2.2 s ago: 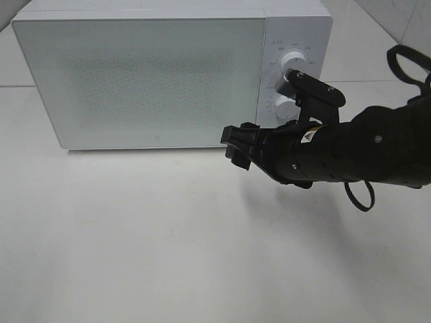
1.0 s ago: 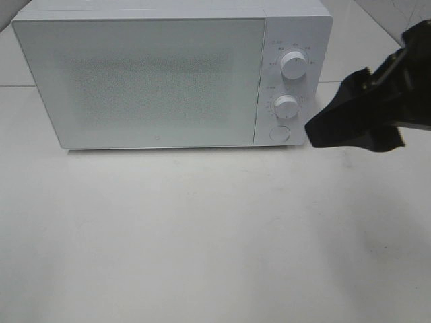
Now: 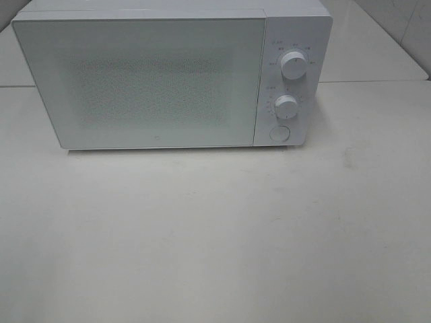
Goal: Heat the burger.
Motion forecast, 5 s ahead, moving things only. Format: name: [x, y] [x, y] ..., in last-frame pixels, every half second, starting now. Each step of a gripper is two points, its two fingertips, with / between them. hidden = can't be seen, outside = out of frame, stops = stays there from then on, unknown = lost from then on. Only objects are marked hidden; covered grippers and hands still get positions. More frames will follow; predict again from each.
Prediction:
black gripper: outside outside outside outside outside outside outside outside [370, 106]/[377, 106] [342, 124]/[349, 124] [298, 137]/[306, 137]

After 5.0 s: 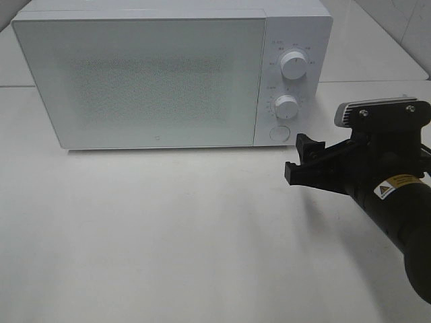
black gripper: [298, 137]/[306, 137] [302, 130]/[310, 131] [319, 129]/[323, 127] [324, 138]/[326, 134] [319, 150]/[319, 145] [299, 147]/[299, 141] [290, 140]/[290, 135] [283, 138]/[283, 133] [282, 136]/[282, 130] [280, 136]/[280, 131] [278, 136]/[278, 130]

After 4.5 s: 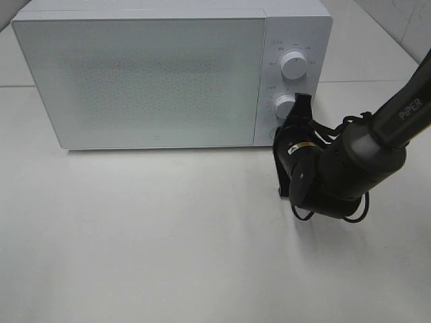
white microwave door: [145, 83] [145, 83] [144, 91] [128, 116] [107, 138] [100, 145] stops
black gripper: [279, 136]/[279, 131] [278, 135]/[278, 130] [277, 135]/[277, 129] [276, 134]/[276, 129] [276, 133]/[276, 128] [276, 132]/[277, 127] [271, 145]/[272, 139] [256, 144]/[259, 139] [266, 162]/[272, 161] [276, 181]/[285, 182] [284, 187]/[297, 186]

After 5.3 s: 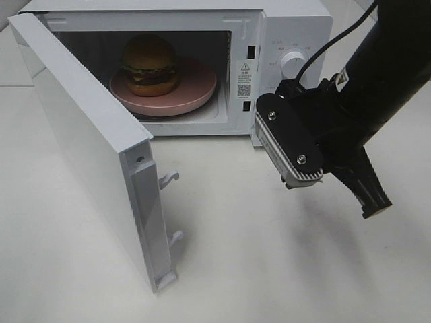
black gripper: [287, 186]/[302, 180] [283, 181]/[298, 159] [259, 165]/[269, 132] [225, 146]/[232, 108] [204, 140]/[208, 98] [188, 135]/[191, 93] [180, 130]/[183, 91] [180, 124]/[182, 95] [180, 114]/[182, 100] [182, 112]/[183, 105] [186, 116]/[187, 108]

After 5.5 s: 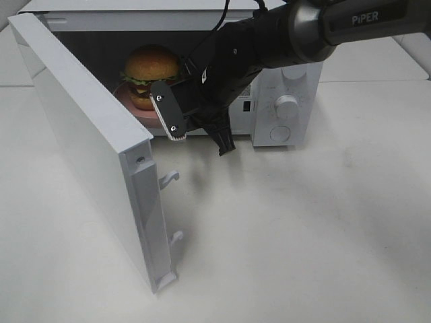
burger: [153, 77] [153, 81] [150, 83] [160, 92] [186, 95] [226, 97] [270, 99] [314, 100] [379, 94] [419, 90] hidden
pink plate: [166, 98] [169, 101] [167, 104] [178, 114] [205, 120] [249, 127] [297, 134] [344, 141] [398, 133] [430, 123] hidden
black gripper: [189, 120]/[191, 112] [197, 122]/[198, 114] [201, 125]/[203, 118] [219, 134]/[221, 127] [250, 145]/[252, 136] [293, 162]/[293, 150] [339, 180]/[334, 165] [384, 199]/[376, 181] outside outside outside

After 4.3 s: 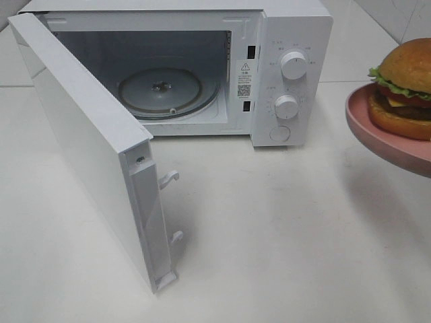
pink plate: [430, 129] [430, 118] hidden hidden hidden hidden hidden hidden [430, 217] stops
black gripper: outside outside outside outside outside [420, 261]/[422, 250] [413, 263]/[419, 249] [403, 255]/[415, 240] [394, 242]/[412, 226] [403, 237]/[417, 216] outside

